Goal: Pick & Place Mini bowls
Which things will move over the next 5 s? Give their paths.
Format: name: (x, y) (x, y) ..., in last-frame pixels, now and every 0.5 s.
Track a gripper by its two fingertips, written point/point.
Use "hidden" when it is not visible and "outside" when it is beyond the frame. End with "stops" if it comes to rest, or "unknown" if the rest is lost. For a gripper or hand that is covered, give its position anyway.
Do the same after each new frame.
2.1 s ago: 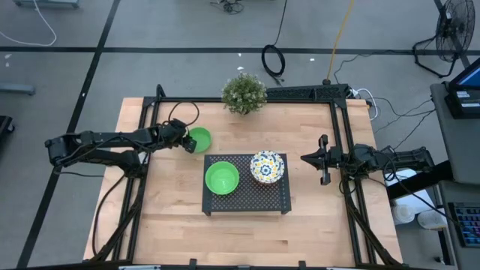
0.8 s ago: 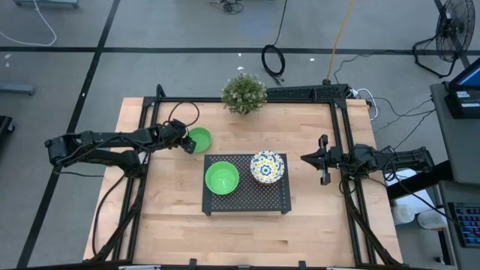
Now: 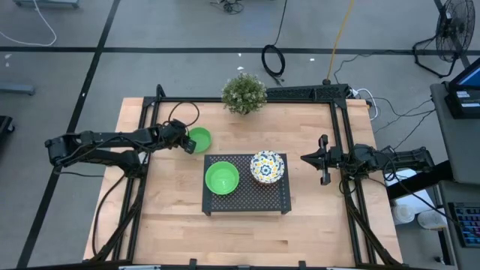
green mini bowl: (198, 140) (197, 143) (197, 143) (197, 143) (197, 144) (199, 143) (199, 133) (201, 136) (213, 167) (219, 176) (224, 178)
robot's left gripper: (187, 136)/(191, 138) (189, 137)/(189, 137) (189, 137)/(189, 137) (189, 137)/(189, 138) (189, 138)/(190, 138) (193, 134)/(193, 135) (191, 123)/(192, 123) (196, 115)/(196, 115) (211, 149)/(211, 150) (226, 161)/(226, 161) (224, 158)/(224, 161)

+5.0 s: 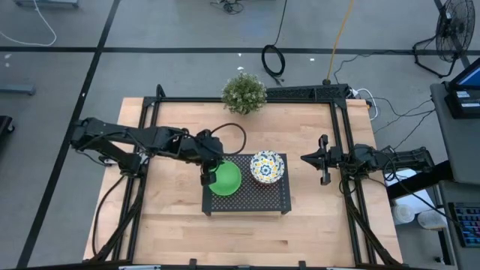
robot's left gripper: (224, 158)/(224, 161) (219, 152)/(220, 159) (225, 167)/(225, 174) (230, 163)/(231, 170) (211, 154)/(212, 162) (186, 159)/(186, 166) (182, 163)/(181, 170) stops

